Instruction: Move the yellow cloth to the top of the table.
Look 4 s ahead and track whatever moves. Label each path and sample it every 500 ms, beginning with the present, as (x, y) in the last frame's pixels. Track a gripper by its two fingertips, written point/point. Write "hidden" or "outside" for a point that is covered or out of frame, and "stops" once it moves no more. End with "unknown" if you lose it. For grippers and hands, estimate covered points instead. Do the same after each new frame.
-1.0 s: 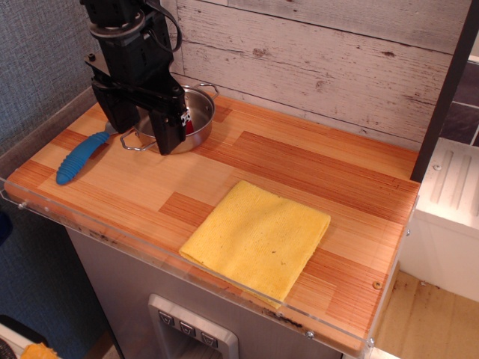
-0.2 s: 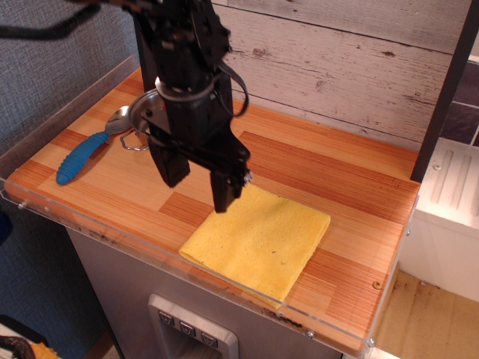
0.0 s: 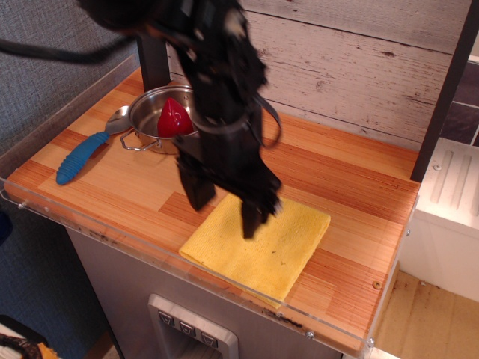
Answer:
yellow cloth: (257, 239) (257, 239) (260, 236) (293, 189) (317, 148) stops
black robot gripper: (200, 209)/(249, 237) (218, 230)/(265, 258) (227, 235)/(270, 263) (260, 188)/(305, 209) (289, 146)/(331, 165) (292, 125)/(338, 142) (295, 105)/(344, 120) (237, 118)/(287, 138) (171, 159)/(219, 182)

